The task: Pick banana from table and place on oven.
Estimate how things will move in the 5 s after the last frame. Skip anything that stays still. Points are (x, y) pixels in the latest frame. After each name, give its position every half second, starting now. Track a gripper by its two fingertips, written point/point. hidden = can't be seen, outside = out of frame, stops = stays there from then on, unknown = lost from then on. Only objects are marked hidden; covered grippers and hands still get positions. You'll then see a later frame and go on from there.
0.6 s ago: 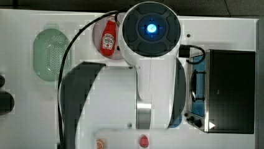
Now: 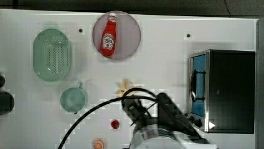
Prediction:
peeled yellow banana: (127, 89) (127, 89) (127, 89) (127, 89) (123, 93) (120, 96) stops
gripper: (158, 131)/(137, 104) (157, 97)/(142, 76) (148, 99)/(136, 83) (144, 89)/(133, 75) (143, 99)/(133, 86) (140, 95)/(135, 89) (139, 87)/(135, 82) (143, 90)/(138, 84) (154, 81)/(147, 72) (194, 75)/(189, 67) (248, 101)/(241, 94)

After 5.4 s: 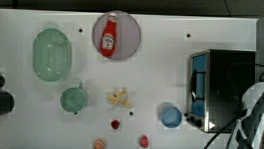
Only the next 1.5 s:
gripper: (258, 114)/(248, 102) (254, 104)/(236, 86) (232, 96)/(213, 78) (175, 100)/(154, 74)

